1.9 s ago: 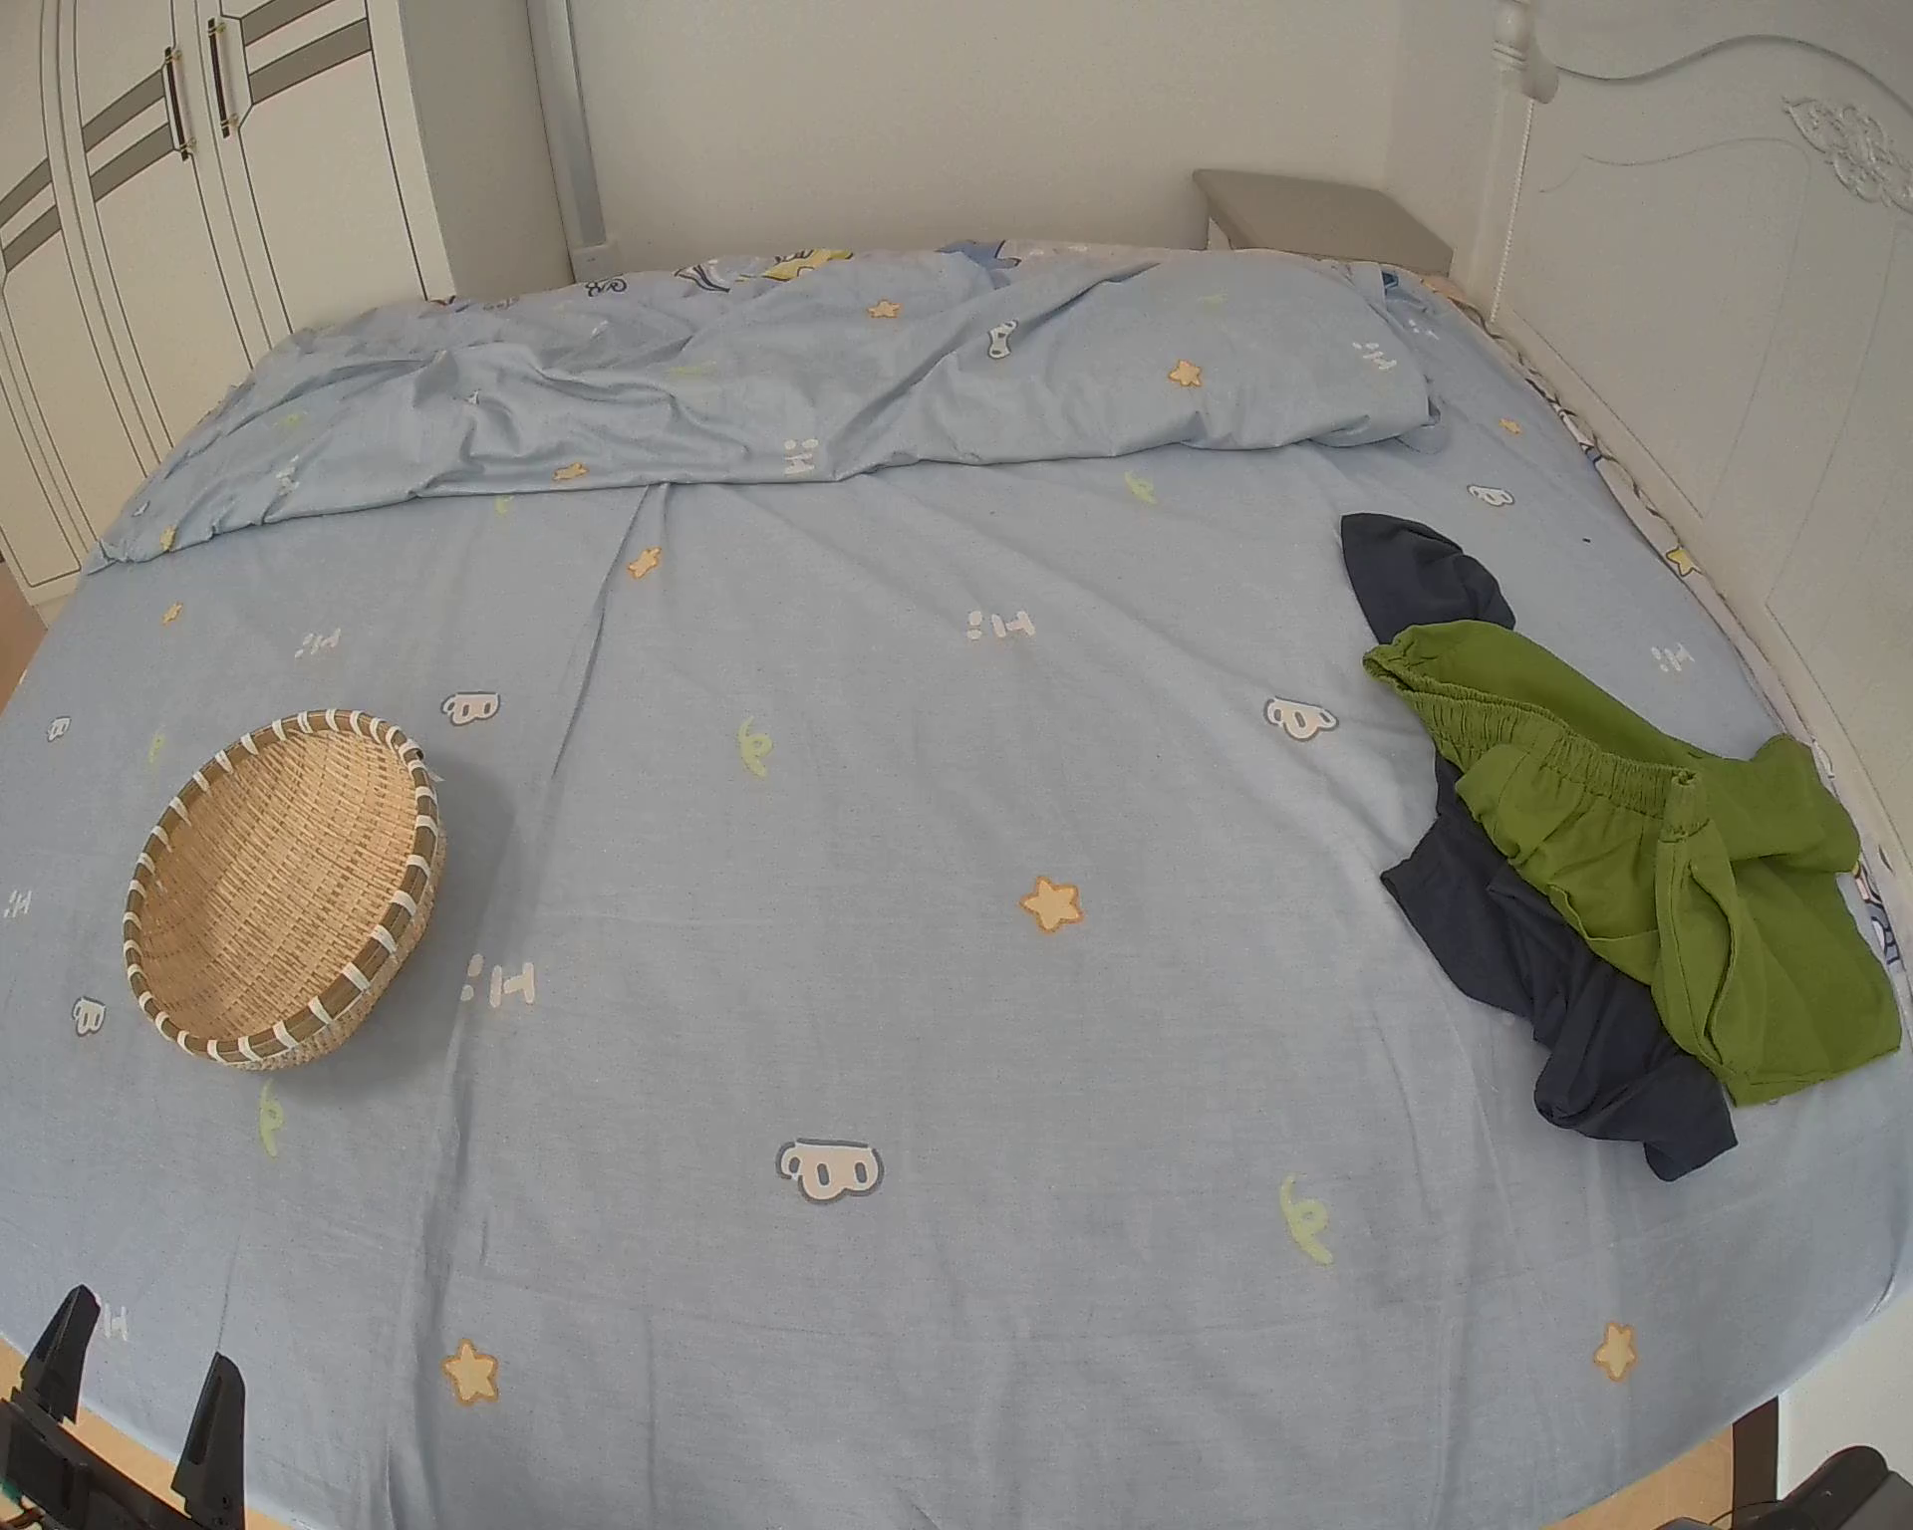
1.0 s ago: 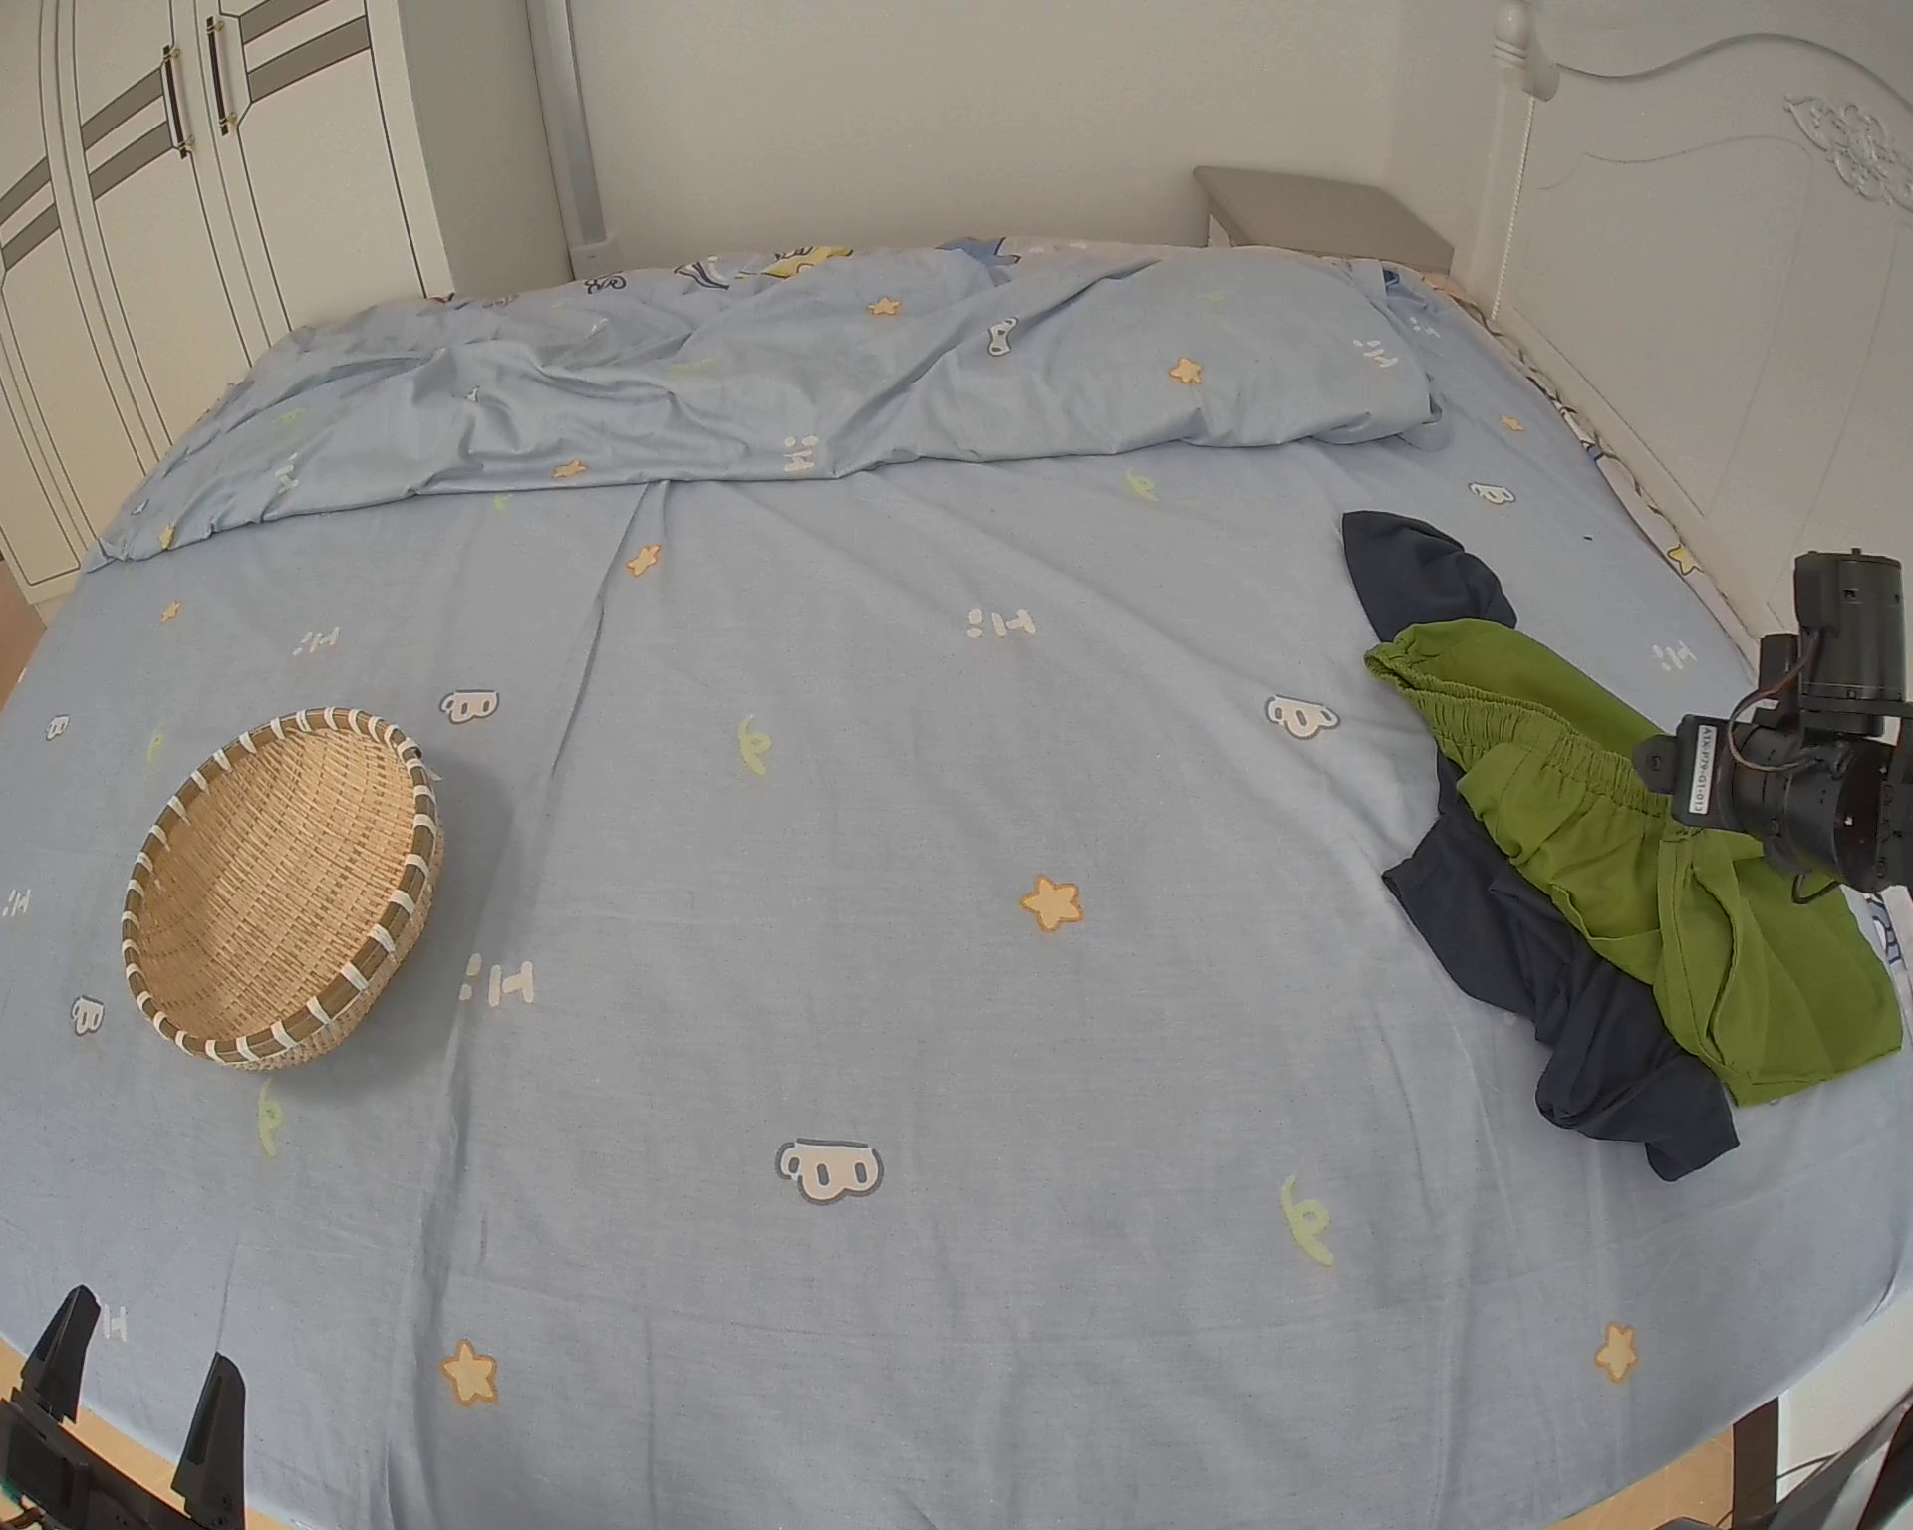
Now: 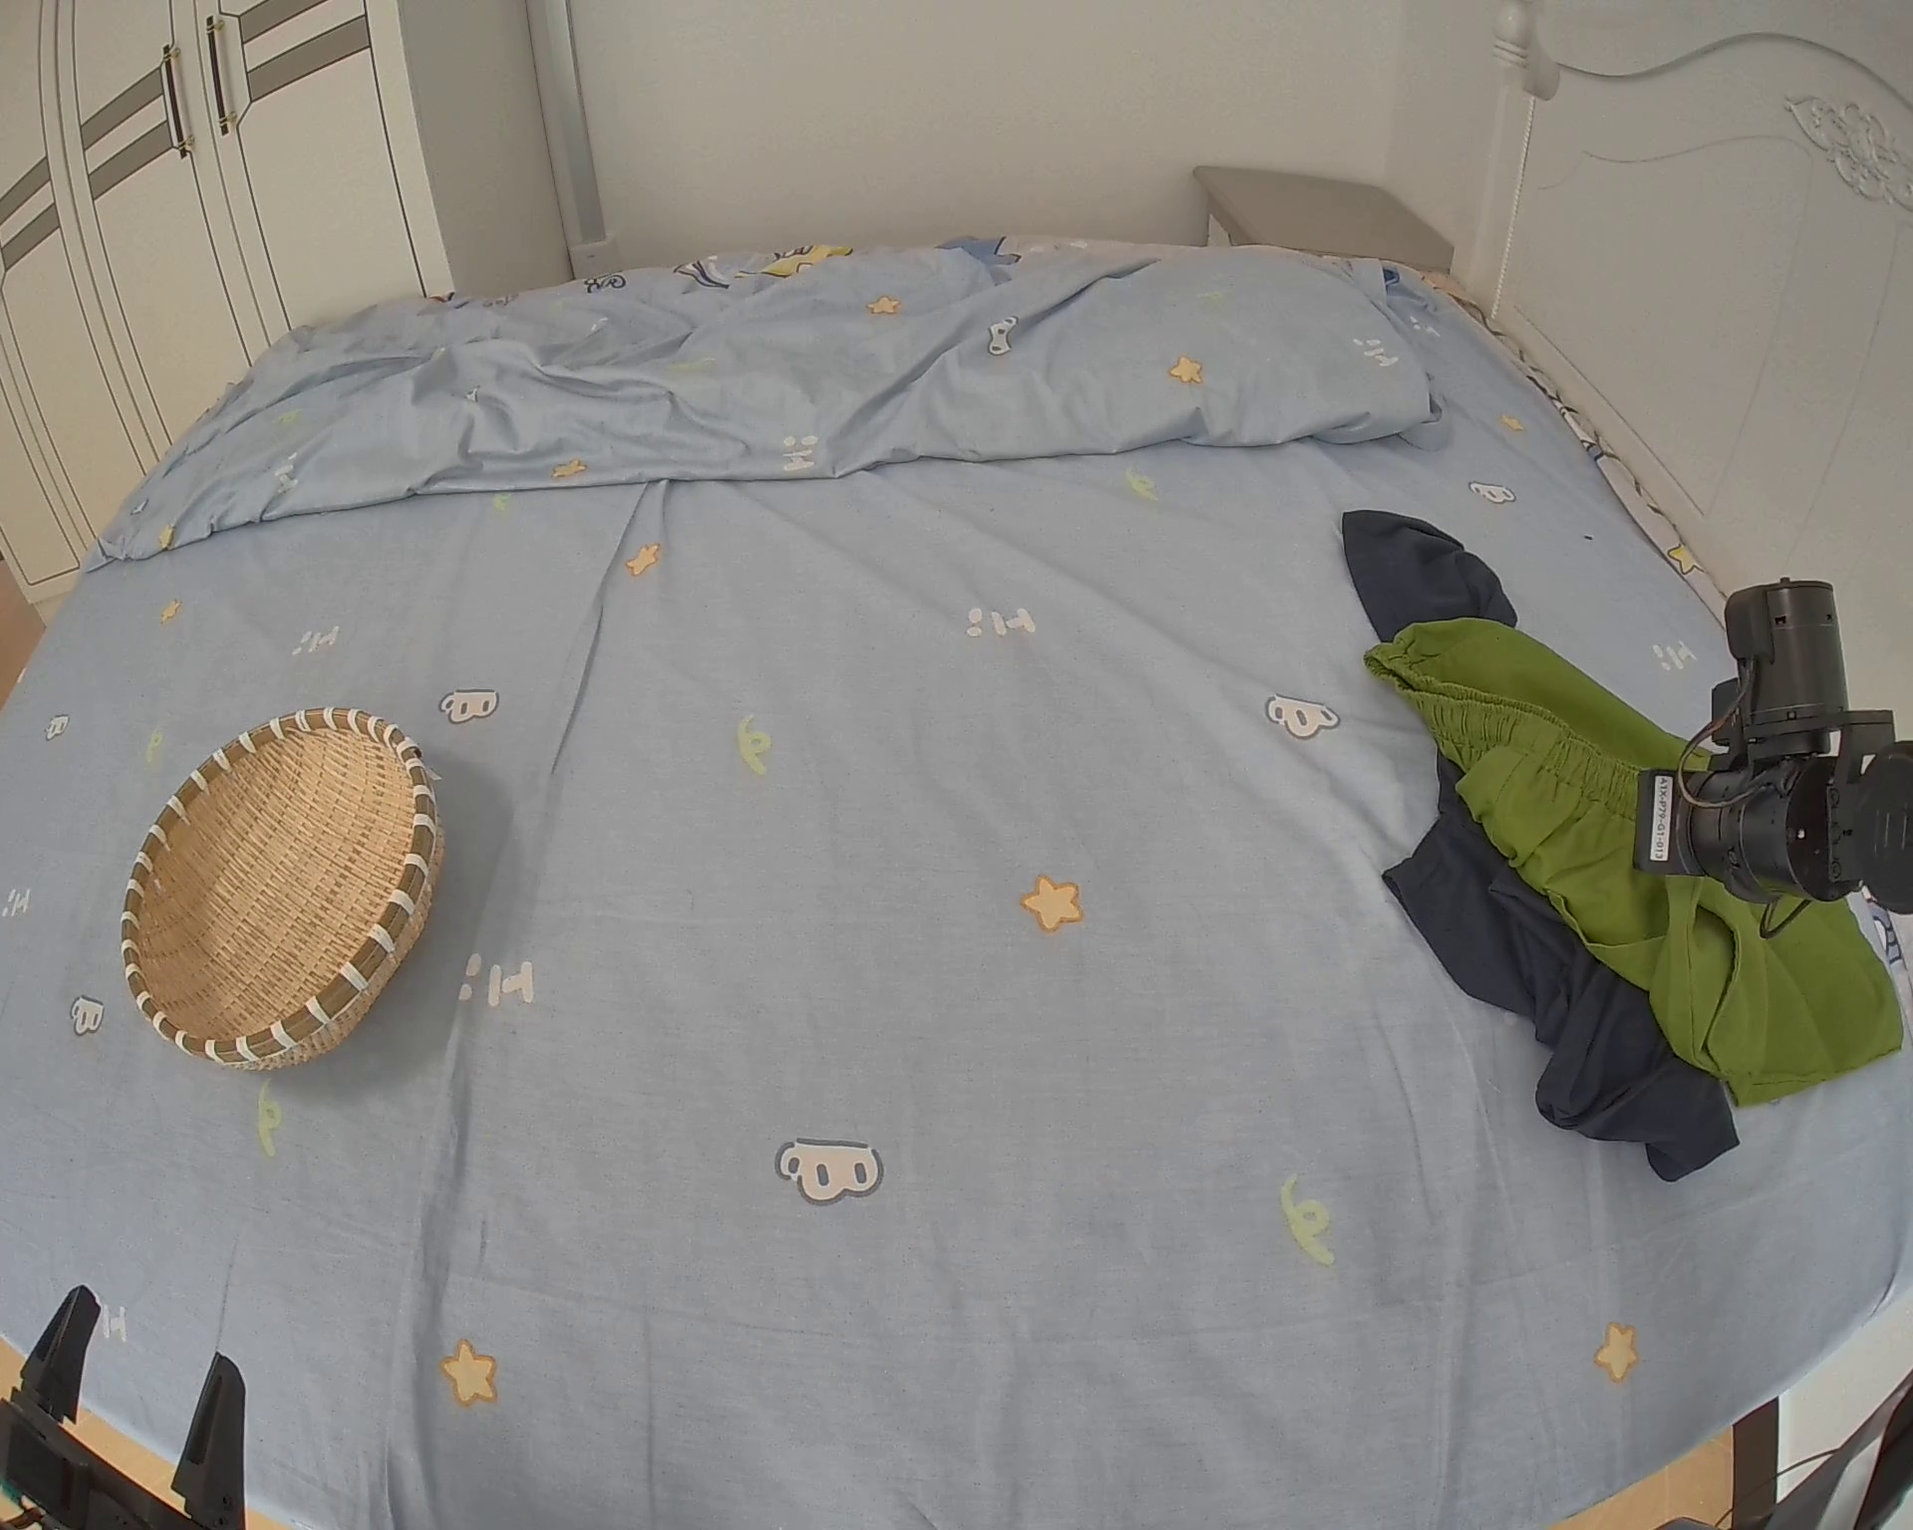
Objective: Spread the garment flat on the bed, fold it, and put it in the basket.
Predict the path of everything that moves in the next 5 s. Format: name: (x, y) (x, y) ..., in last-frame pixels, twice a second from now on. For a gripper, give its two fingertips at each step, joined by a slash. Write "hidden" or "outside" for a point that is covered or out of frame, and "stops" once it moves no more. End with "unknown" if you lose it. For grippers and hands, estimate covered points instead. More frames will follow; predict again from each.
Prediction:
green shorts: (1665, 849) (1662, 779) (1566, 711) (1375, 861) (1243, 1076) stops
dark navy garment: (1539, 867) (1539, 867) (1533, 867) (1515, 861) hidden (1501, 861) stops
robot's left gripper: (82, 1281)/(216, 1353) (82, 1281)/(216, 1353) (82, 1281)/(216, 1353) (82, 1281)/(216, 1353) (82, 1281)/(216, 1352) (82, 1281)/(217, 1353) (46, 1237)/(159, 1321) (187, 1093)/(242, 1105) (605, 1294)/(716, 1255) (754, 1388)/(883, 1353) (778, 1335)/(898, 1282)
robot's right gripper: (1653, 823)/(1669, 823) (1655, 717)/(1672, 721) (1485, 478)/(1505, 493) (934, 555)/(970, 567) (701, 826)/(971, 841) (1206, 451)/(1387, 579) (1554, 561)/(1636, 696) (1637, 551)/(1697, 686) (1668, 573)/(1726, 693) (1675, 588)/(1734, 703) (1667, 603)/(1726, 714)

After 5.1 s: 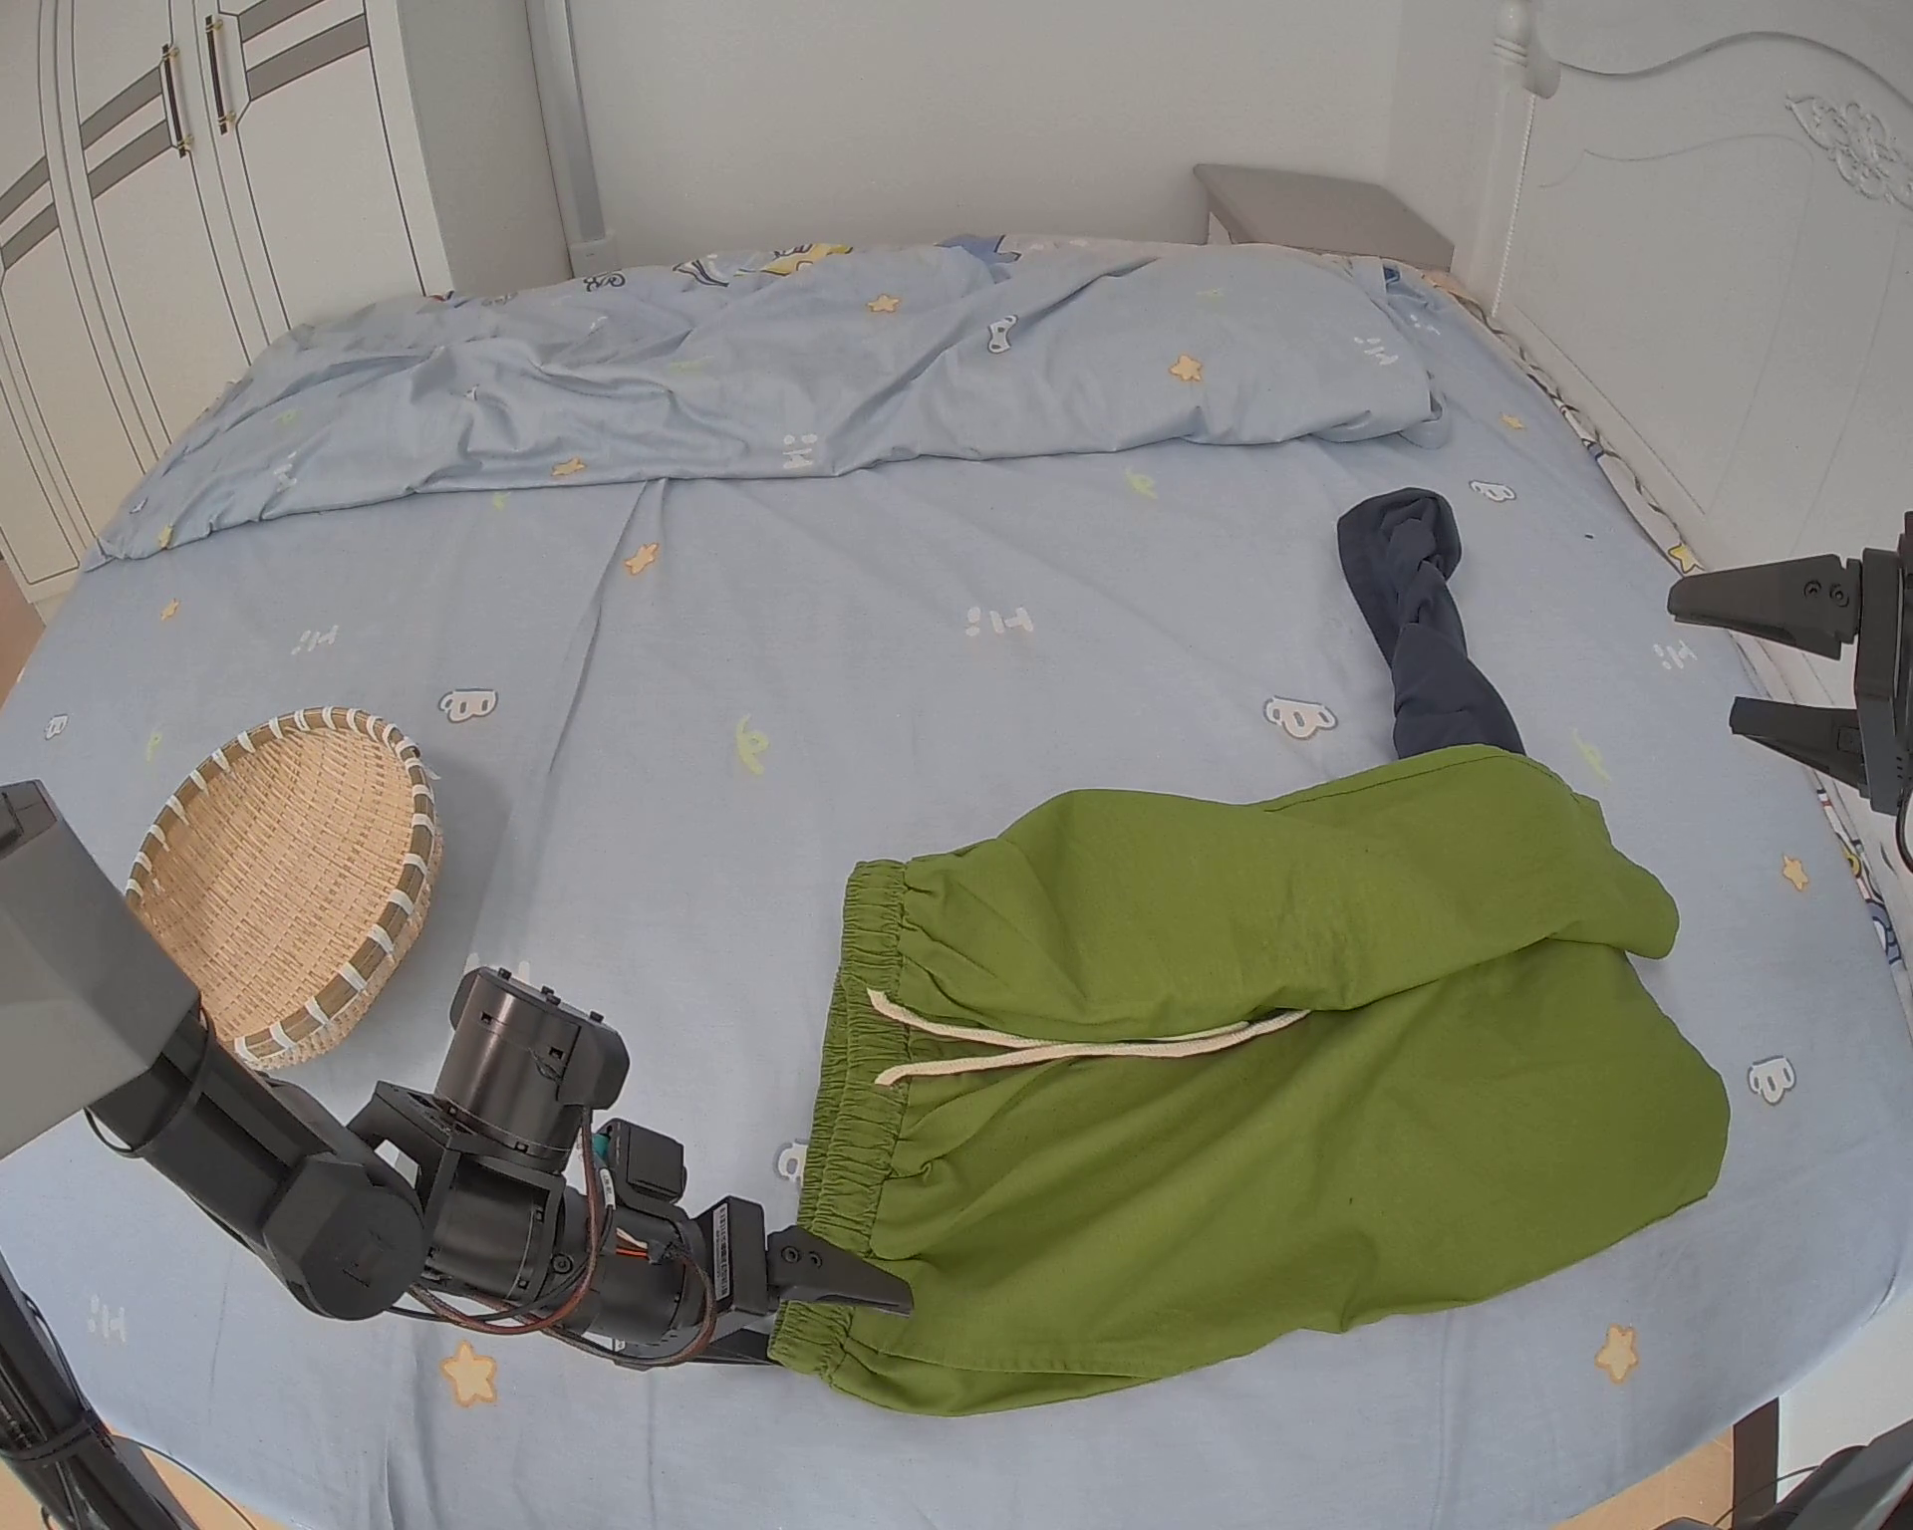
green shorts: (1243, 1076) (1246, 1071) (1238, 1036) (1170, 1029) (1066, 1055) (979, 1077) (959, 1082) (939, 1088) stops
dark navy garment: (1501, 861) (1501, 861) (1501, 861) (1483, 871) (1455, 888) (1432, 902) stops
robot's left gripper: (783, 1339)/(899, 1287) (828, 1322)/(841, 1317) (849, 1114)/(861, 1104) (388, 822)/(386, 801) (410, 1137)/(413, 1130) (441, 1240)/(447, 1236) (386, 1238)/(392, 1232) stops
robot's right gripper: (1666, 605)/(1726, 715) (1664, 605)/(1725, 715) (1684, 564)/(1743, 678) (1703, 545)/(1759, 662) (1668, 636)/(1722, 742) (1528, 1000)/(1610, 1015) (1467, 1312)/(1540, 1258) (1331, 1357)/(1403, 1287) (1285, 1372)/(1357, 1304) (1288, 1337)/(1315, 1313) (1326, 1322)/(1330, 1318)

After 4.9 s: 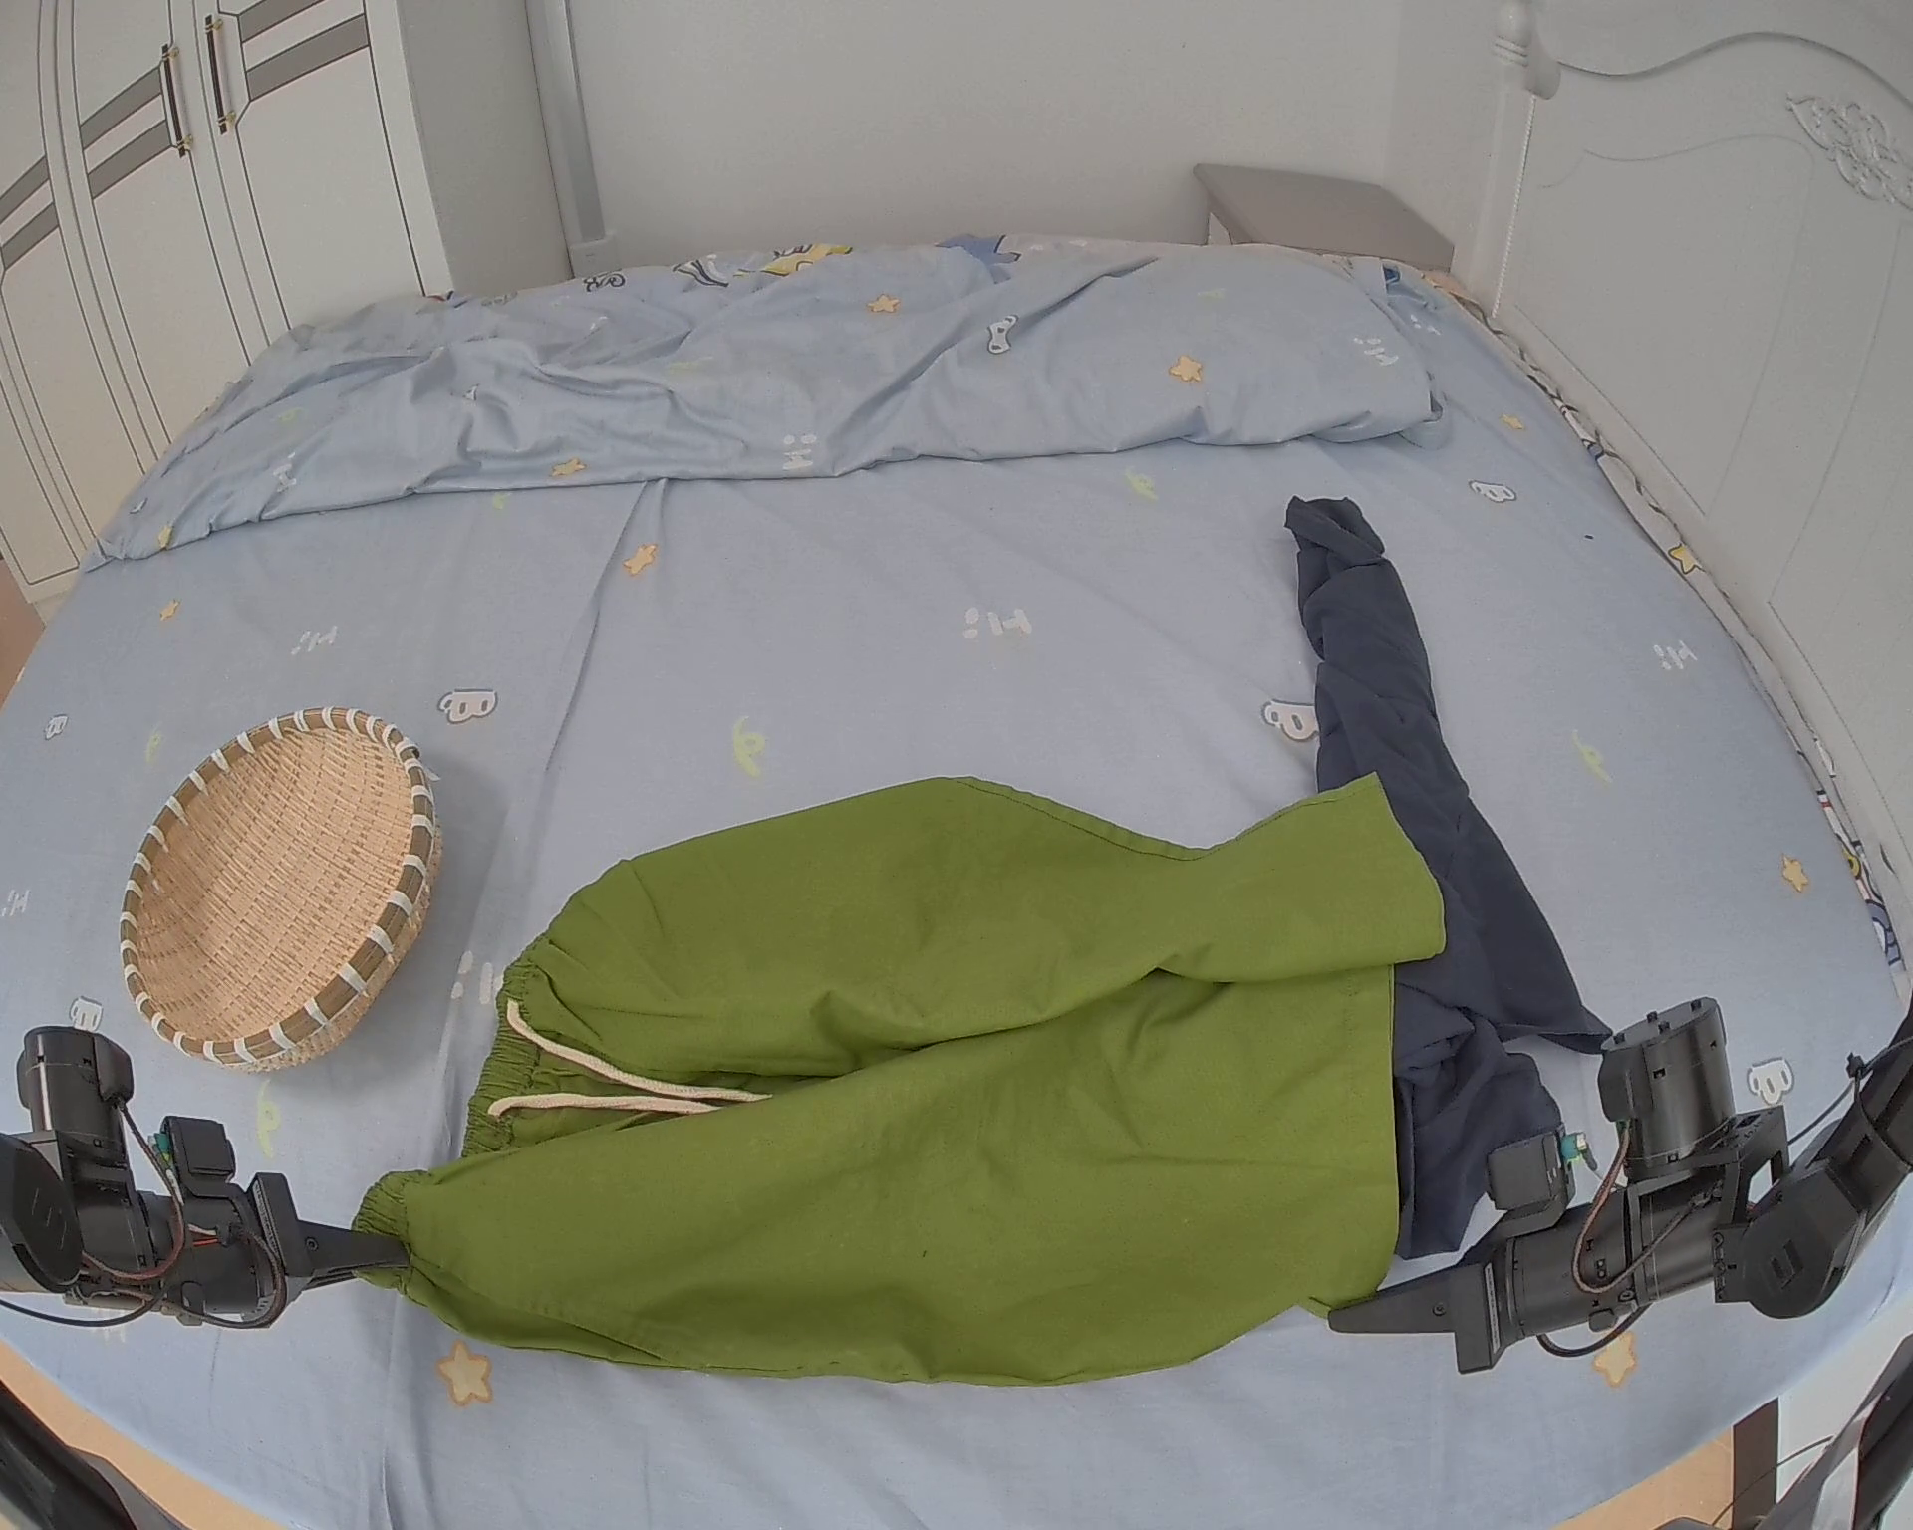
green shorts: (939, 1088) (924, 1115) (915, 1142) (897, 1165) stops
robot's left gripper: (384, 1244)/(391, 1239) (378, 1307)/(385, 1303) (358, 1326)/(366, 1322) (345, 1358)/(354, 1356) (356, 1383)/(365, 1382) (307, 1393)/(396, 1382) (254, 1231)/(331, 1197) (396, 938)/(476, 831) (545, 906)/(627, 801) (635, 997)/(727, 902) (728, 1097)/(839, 1016)
robot's right gripper: (1323, 1318)/(1327, 1315) (1350, 1368)/(1354, 1365) (1367, 1412)/(1371, 1408) (1377, 1451)/(1381, 1447) (1370, 1454)/(1374, 1451) (1337, 1473)/(1403, 1411) (1378, 1318)/(1448, 1260) (1448, 997)/(1504, 954) (1464, 961)/(1514, 915) stops

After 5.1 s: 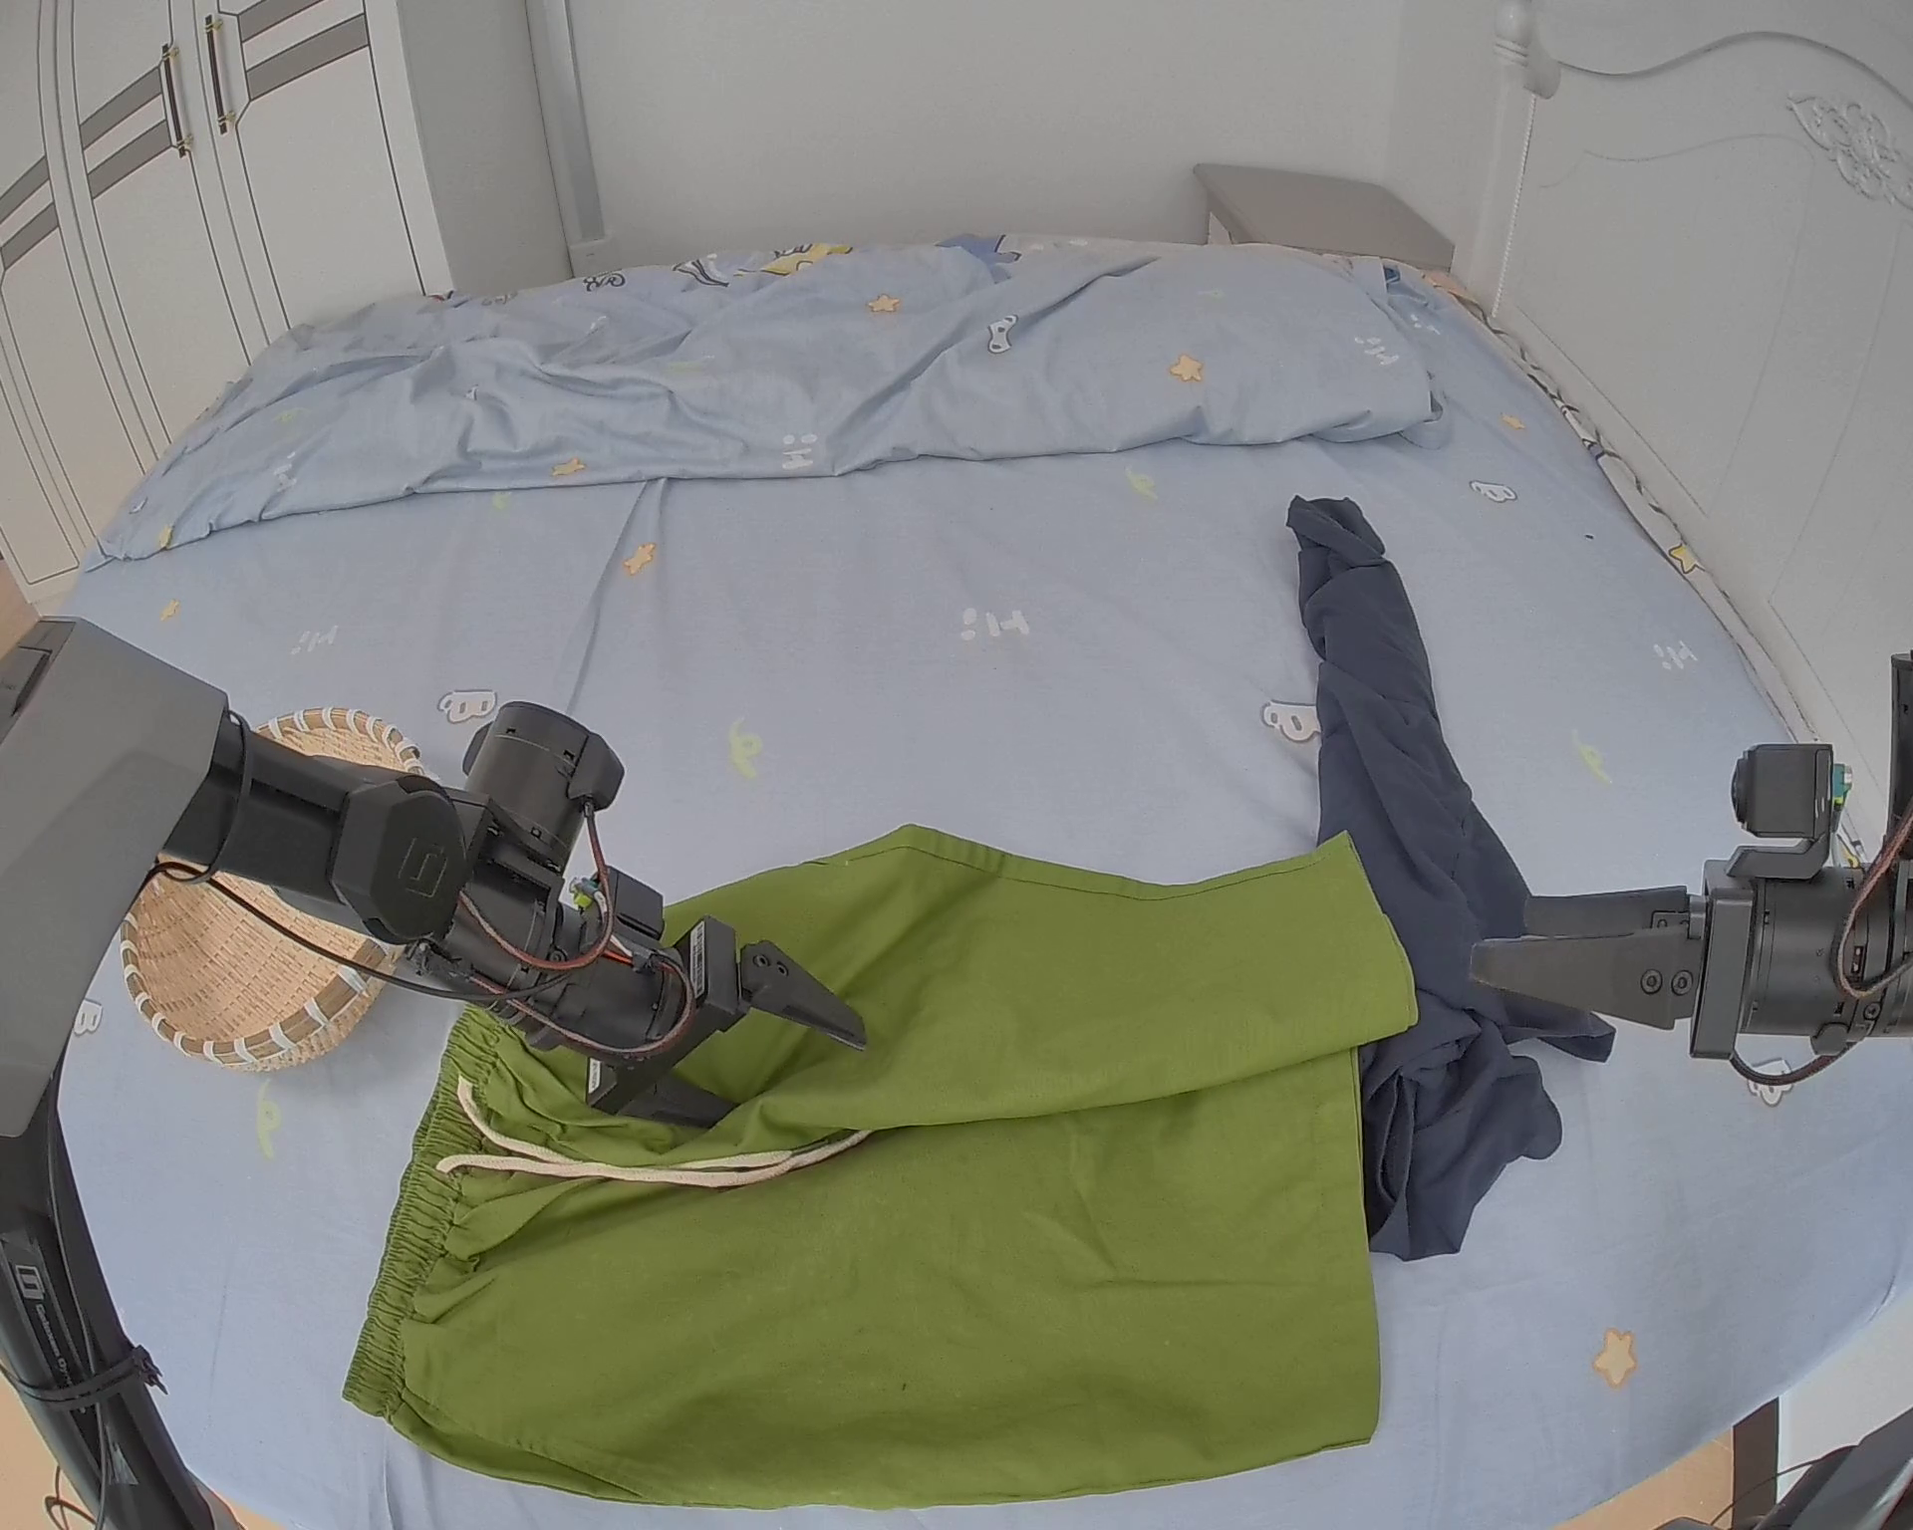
green shorts: (903, 1177) (903, 1176) (903, 1175) (903, 1174) (903, 1174) (903, 1174) (890, 1165) (874, 1153) (858, 1141) stops
robot's left gripper: (739, 1107)/(852, 1025) (739, 1082)/(853, 990) (573, 920)/(647, 805) (504, 908)/(565, 800) (505, 942)/(569, 841) (506, 971)/(579, 881) (548, 936)/(552, 930) (512, 874)/(517, 867) (453, 818)/(457, 812) (494, 810)/(499, 804) (476, 781)/(481, 775)
robot's right gripper: (1469, 964)/(1518, 916) (1469, 964)/(1518, 916) (1469, 964)/(1518, 916) (1468, 969)/(1517, 920) (1463, 977)/(1512, 925) (1459, 983)/(1507, 929) (1459, 984)/(1507, 929) (1459, 983)/(1507, 929) (1460, 976)/(1509, 925) (1478, 875)/(1570, 865) (1444, 851)/(1560, 849)

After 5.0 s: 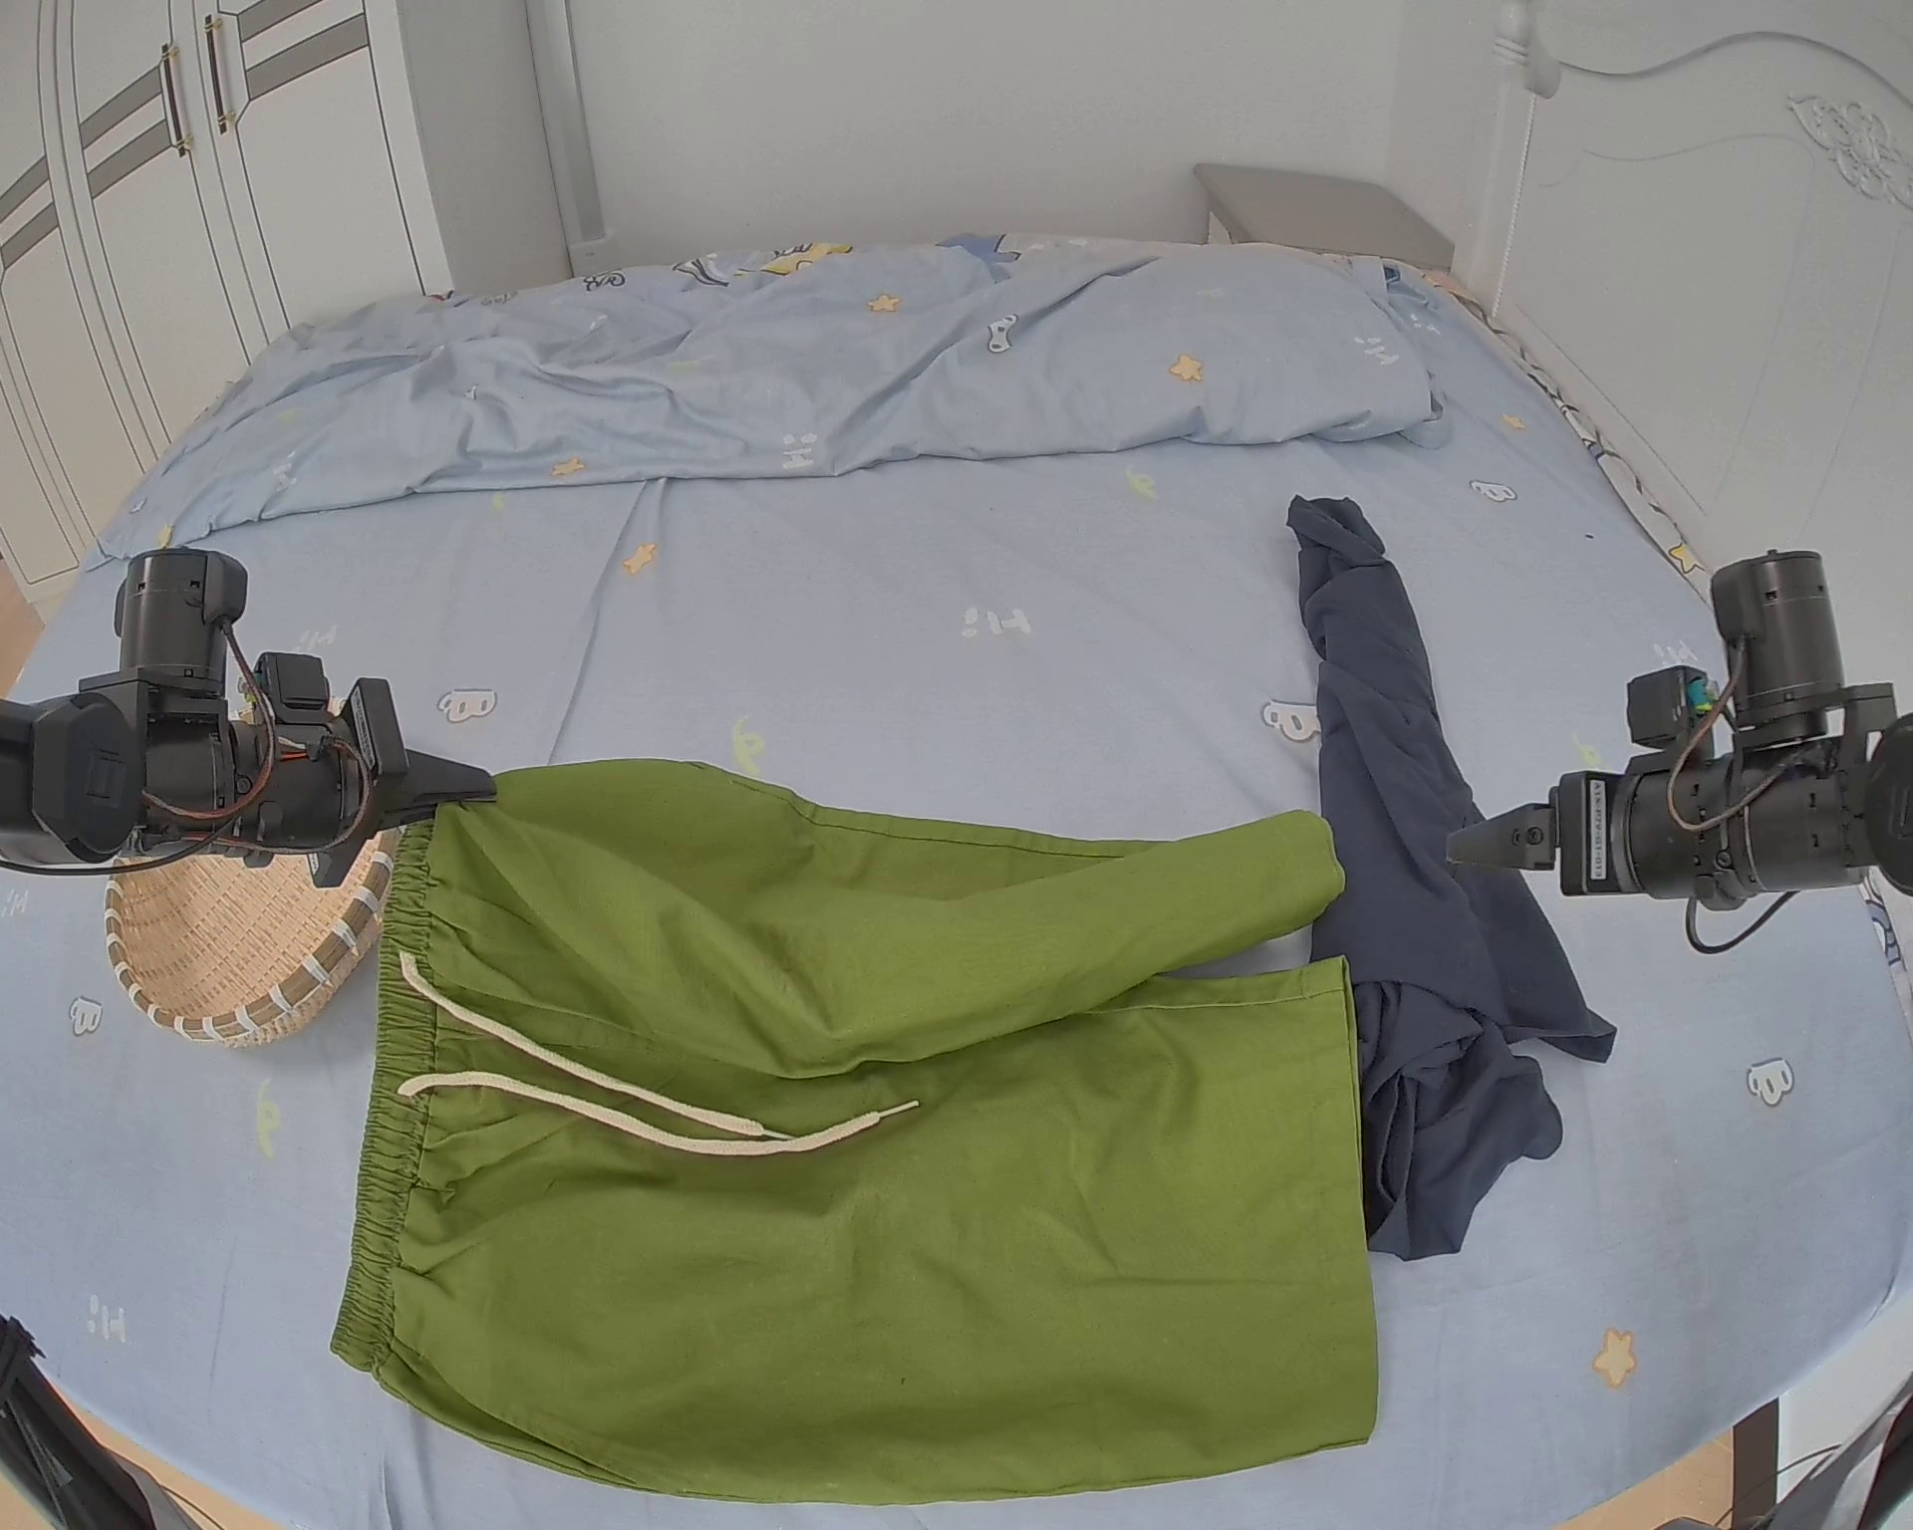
dark navy garment: (1432, 902) (1432, 902) (1432, 902) (1447, 896) (1578, 822) (1576, 837) (1573, 852) stops
robot's right gripper: (1444, 851)/(1560, 849) (1374, 898)/(1494, 890) (1342, 948)/(1432, 940) (1427, 915)/(1447, 916) (1617, 816)/(1633, 821) (1613, 795)/(1702, 833) (1536, 697)/(1620, 739) (1353, 744)/(1432, 792) (1244, 821)/(1330, 859) (1228, 850)/(1313, 885) (1285, 897)/(1290, 900)

